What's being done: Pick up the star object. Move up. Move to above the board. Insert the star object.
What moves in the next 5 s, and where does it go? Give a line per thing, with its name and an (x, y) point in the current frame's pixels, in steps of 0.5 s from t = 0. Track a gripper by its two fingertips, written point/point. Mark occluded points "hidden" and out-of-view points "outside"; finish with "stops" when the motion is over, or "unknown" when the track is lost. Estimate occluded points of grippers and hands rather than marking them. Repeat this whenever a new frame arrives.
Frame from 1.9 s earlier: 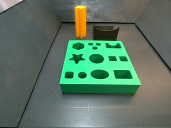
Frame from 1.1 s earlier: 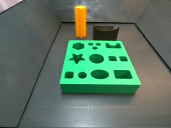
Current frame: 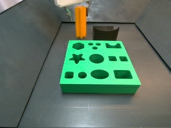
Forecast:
orange star peg: (81, 22) (81, 22) (81, 22) (79, 22) (79, 22) (79, 21) (80, 16) (82, 7) (84, 0) stops
gripper: (86, 16)/(73, 20) (90, 18)/(77, 23) (87, 20)/(74, 24) (83, 21)/(75, 23) (82, 21)/(76, 23) (82, 20)/(76, 22) (83, 16)/(77, 18) (84, 5)/(78, 6) outside outside outside

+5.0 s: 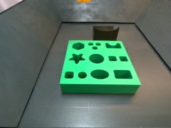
orange star peg: (84, 0) (82, 0) (80, 0) (78, 1) (79, 5) (80, 10) (80, 20) (79, 30) (79, 34) (78, 36) (77, 37)
gripper: outside outside outside outside outside outside (86, 15)/(73, 18) (85, 29)/(74, 33) (84, 33)/(73, 36) (84, 34)/(72, 37) (83, 36)/(72, 38)

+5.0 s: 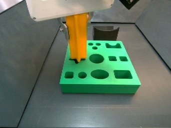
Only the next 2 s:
orange star peg: (77, 37) (76, 38) (76, 39) (75, 40) (75, 49)
gripper: (83, 36)/(72, 38) (82, 37)/(71, 39) (82, 37)/(71, 40) (80, 39)/(69, 41) (80, 48)/(69, 51)

